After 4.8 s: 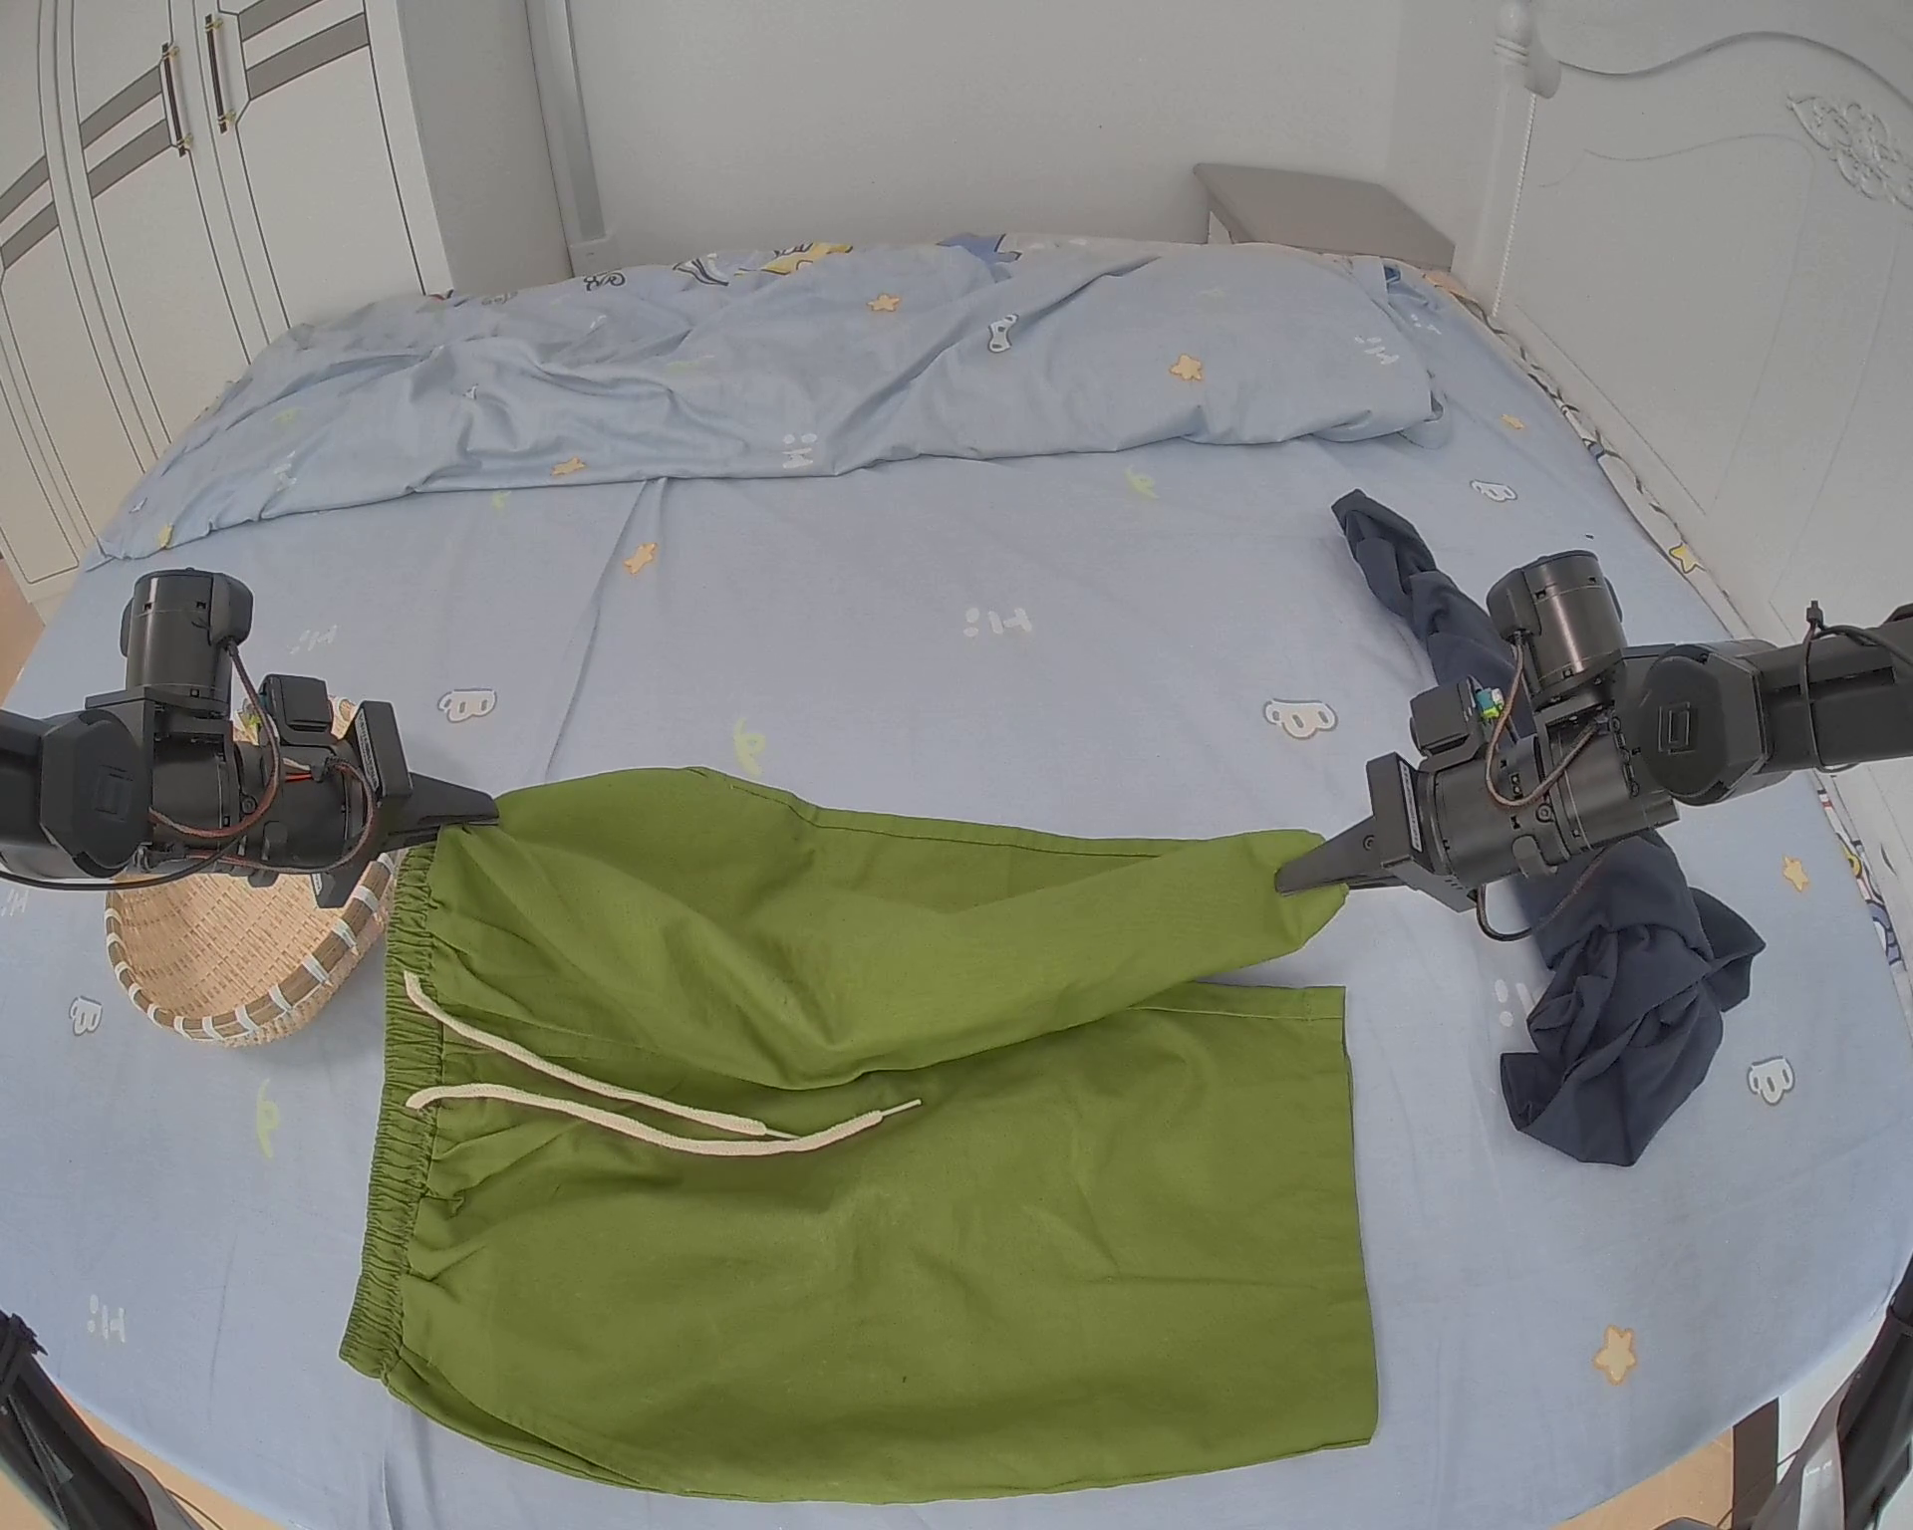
green shorts: (852, 1133) (861, 1138) (863, 1152) (866, 1166) (867, 1171) (867, 1171) (867, 1171) (868, 1170) (876, 1159) (886, 1110) (895, 1090)
robot's left gripper: (479, 805)/(484, 799) (474, 813)/(479, 807) (494, 857)/(499, 851) (508, 874)/(513, 869) (509, 872)/(514, 866) (511, 870)/(516, 865) (512, 871)/(517, 865) (513, 870)/(517, 864) (510, 859)/(515, 853) (500, 801)/(505, 796) (511, 808)/(516, 803)
robot's right gripper: (1272, 882)/(1280, 885) (1332, 997)/(1338, 1000) (1335, 1161)/(1344, 1163) (1315, 1114)/(1408, 1139) (1288, 888)/(1381, 905) (1239, 911)/(1330, 916) (1227, 929)/(1318, 934) (1268, 939)/(1276, 940) (1284, 882)/(1291, 884) (1291, 713)/(1298, 714) (1271, 645)/(1278, 647)

